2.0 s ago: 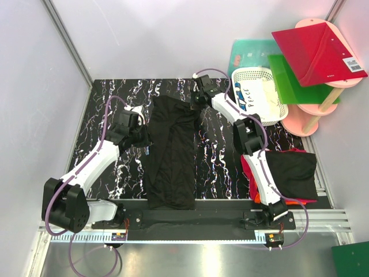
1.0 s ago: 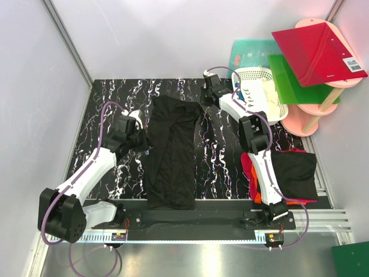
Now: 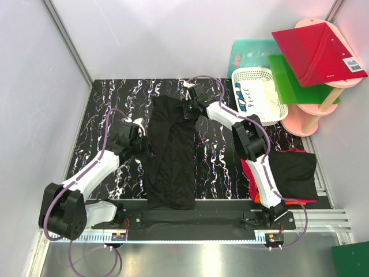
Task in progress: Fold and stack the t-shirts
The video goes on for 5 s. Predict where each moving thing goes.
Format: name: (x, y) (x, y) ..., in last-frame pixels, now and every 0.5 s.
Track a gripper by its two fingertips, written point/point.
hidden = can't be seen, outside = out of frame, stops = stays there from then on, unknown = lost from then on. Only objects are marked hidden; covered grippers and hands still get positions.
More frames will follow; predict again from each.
robot's left gripper: (155, 153)/(155, 153) (155, 155)/(155, 155) (156, 155)/(156, 155) (152, 153)/(159, 151) (138, 151)/(155, 147) (137, 157)/(154, 151) (136, 160)/(153, 154) (132, 161)/(149, 155) (134, 162)/(151, 156) (141, 170)/(159, 165) (150, 170)/(153, 169)
robot's right gripper: (184, 117)/(184, 117) (181, 112)/(181, 112) (189, 100)/(189, 100) (194, 103)/(197, 103) (170, 134)/(185, 127) (171, 191)/(182, 185) (163, 199)/(175, 191) (159, 194)/(163, 192) (166, 193)/(166, 193) (170, 201)/(182, 196) (166, 187)/(183, 178)

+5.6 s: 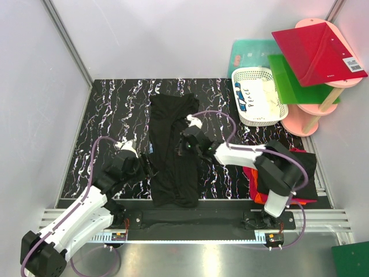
robot's left gripper: (145, 174)/(157, 170) (143, 175)/(156, 171) (142, 175)/(155, 171) (142, 175)/(155, 171) (142, 175)/(155, 171) (141, 175)/(154, 170) (140, 178)/(156, 173) (147, 180)/(159, 176) (158, 185)/(163, 183) (160, 190)/(160, 190) (157, 191)/(157, 191)
robot's right gripper: (177, 148)/(177, 148) (156, 149)/(165, 149) (166, 159)/(170, 159) (164, 161)/(168, 162) (163, 164)/(163, 164) (165, 158)/(165, 158) (168, 154)/(173, 153) (171, 153)/(187, 152) (173, 156)/(188, 154) (172, 170)/(178, 169) (179, 167)/(182, 167)

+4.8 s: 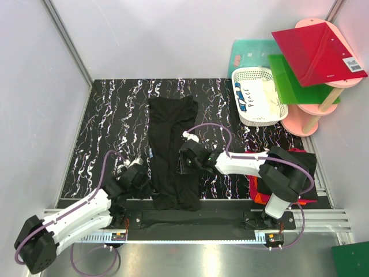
black t-shirt: (174, 153) (174, 153) (174, 153) (174, 153) (174, 152) (174, 146) (174, 137) stops
robot's left gripper: (157, 192)/(157, 192) (146, 175)/(164, 170) (162, 116)/(162, 116) (160, 118)/(160, 118) (164, 118)/(164, 118) (167, 107)/(167, 107) (171, 102)/(178, 94) (159, 112)/(173, 106) (133, 169)/(152, 167) (127, 173)/(147, 170) (133, 178)/(152, 176)
robot's right gripper: (177, 170)/(181, 169) (177, 143)/(185, 141) (194, 109)/(194, 109) (188, 113)/(188, 113) (188, 116)/(188, 116) (198, 105)/(198, 105) (201, 107)/(201, 107) (182, 114)/(196, 114) (168, 158)/(171, 158) (160, 171)/(164, 171) (158, 170)/(165, 169)

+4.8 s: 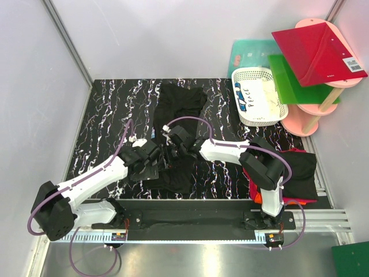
robot's left gripper: (132, 179)/(152, 177) (134, 178)/(153, 175) (152, 179)/(152, 179) (157, 180)/(157, 180) (152, 182)/(152, 182) (149, 183)/(149, 183) (141, 178)/(160, 174) (154, 177)/(166, 177) (166, 178)/(166, 178) (161, 181)/(161, 181) (163, 193)/(163, 193)
robot's right gripper: (158, 170)/(163, 169) (162, 172)/(166, 172) (164, 171)/(164, 171) (168, 170)/(168, 170) (174, 172)/(174, 172) (169, 173)/(186, 171) (169, 168)/(185, 165) stops

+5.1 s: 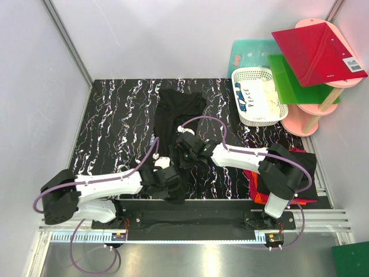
black t-shirt: (174, 144) (174, 144) (174, 144) (174, 144) (175, 142) (179, 137) (182, 134) stops
robot's left gripper: (163, 195)/(163, 195) (157, 178)/(177, 179) (150, 154)/(150, 154) (153, 156)/(153, 156) (158, 158)/(158, 158) (161, 157)/(161, 157) (152, 153)/(173, 152) (144, 162)/(163, 158) (151, 170)/(166, 164) (152, 175)/(165, 168) (158, 175)/(158, 175)
robot's right gripper: (171, 167)/(187, 165) (184, 150)/(200, 149) (191, 97)/(191, 97) (192, 109)/(192, 109) (193, 111)/(193, 111) (200, 102)/(200, 102) (194, 99)/(199, 100) (198, 122)/(211, 125) (202, 161)/(213, 167) (184, 176)/(193, 182) (187, 186)/(187, 186)

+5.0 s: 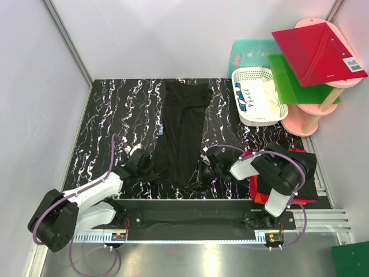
black t-shirt: (182, 134) (183, 128) (183, 118) (183, 115) (183, 115) (183, 115) (183, 115) (184, 114) (187, 112) stops
robot's left gripper: (158, 175)/(158, 175) (159, 157)/(159, 157) (167, 138)/(167, 138) (167, 120)/(170, 119) (155, 122)/(172, 116) (157, 131)/(157, 131) (156, 135)/(156, 135) (156, 136)/(156, 136) (153, 140)/(160, 138) (179, 133)/(179, 133) (193, 124)/(193, 124)
robot's right gripper: (186, 186)/(186, 186) (184, 169)/(184, 169) (192, 137)/(192, 137) (192, 130)/(193, 130) (191, 118)/(207, 119) (182, 122)/(182, 122) (175, 135)/(175, 135) (173, 124)/(173, 124) (185, 120)/(185, 120) (198, 112)/(199, 112) (202, 124)/(202, 124)

